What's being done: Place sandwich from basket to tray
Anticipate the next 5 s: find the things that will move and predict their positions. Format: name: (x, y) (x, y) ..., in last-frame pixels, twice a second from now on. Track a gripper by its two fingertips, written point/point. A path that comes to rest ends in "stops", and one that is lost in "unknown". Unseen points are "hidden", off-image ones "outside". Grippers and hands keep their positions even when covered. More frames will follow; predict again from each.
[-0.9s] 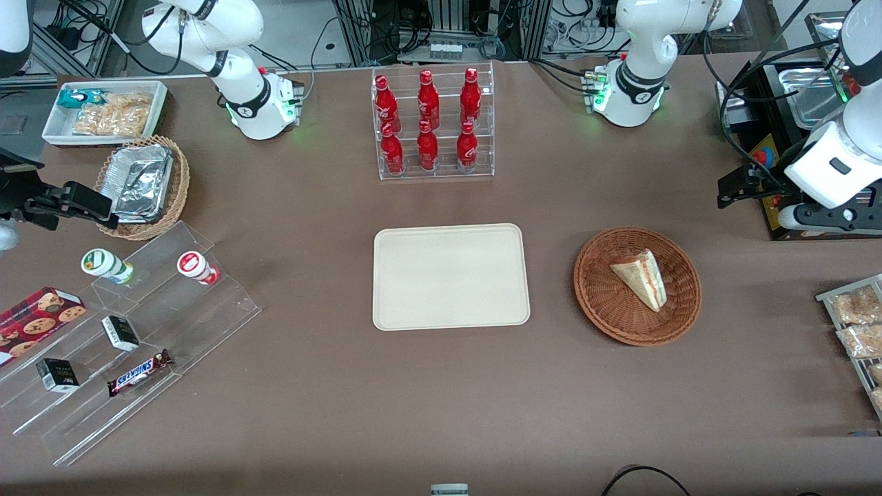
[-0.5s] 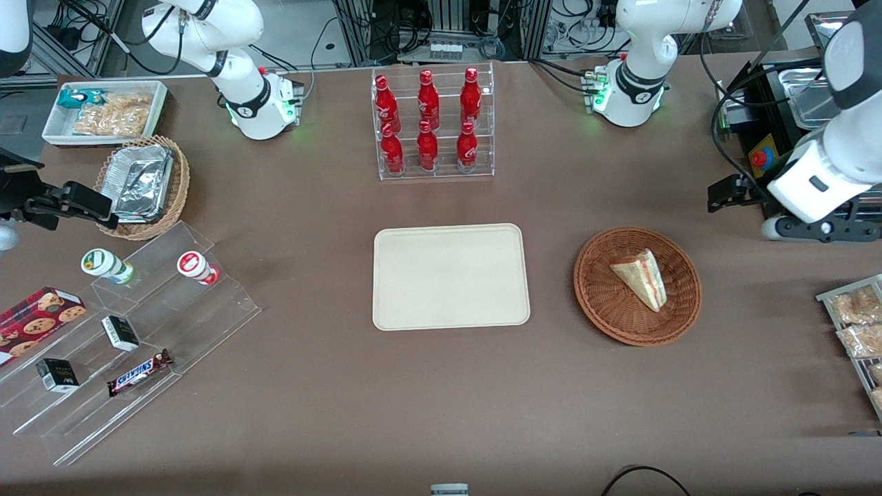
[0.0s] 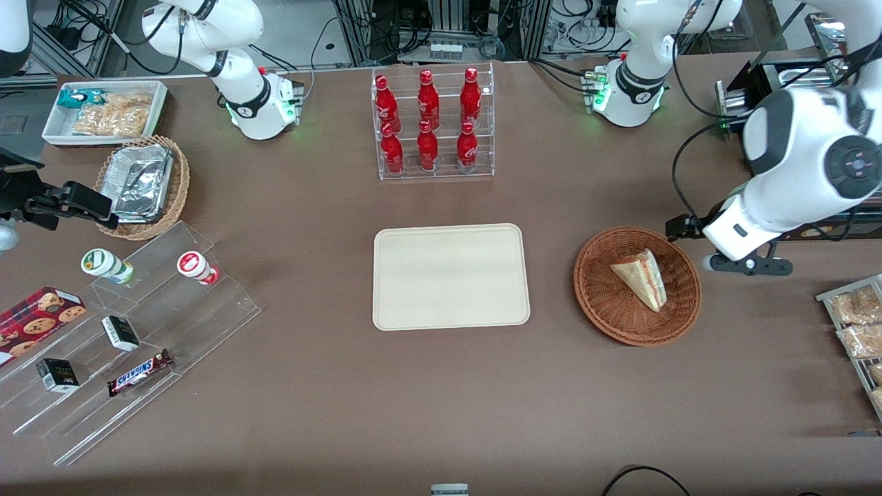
triangular sandwich: (641, 278) (641, 278) (641, 278) (641, 278) (648, 287) (583, 292) (508, 289) (477, 286) (457, 283) stops
gripper: (672, 238)/(717, 241) (646, 262)/(683, 254) (628, 277)/(653, 253) (627, 275)/(646, 254) (642, 273)/(652, 267) (586, 268)/(592, 267) (505, 267)/(511, 266) (459, 264)/(464, 263) (453, 266)/(462, 264) (437, 268)/(472, 262) (473, 259)/(514, 247)

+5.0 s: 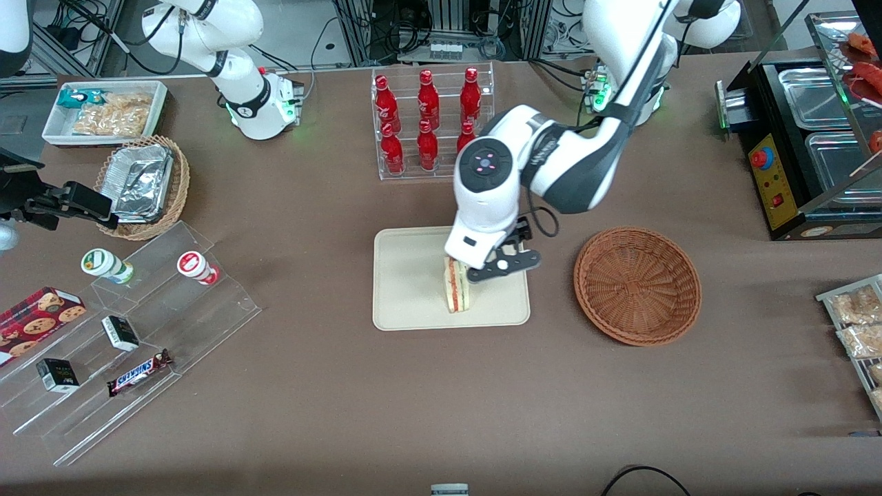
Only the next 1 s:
gripper: (474, 260)/(516, 247) (554, 274)/(597, 258) (622, 247)/(669, 238)

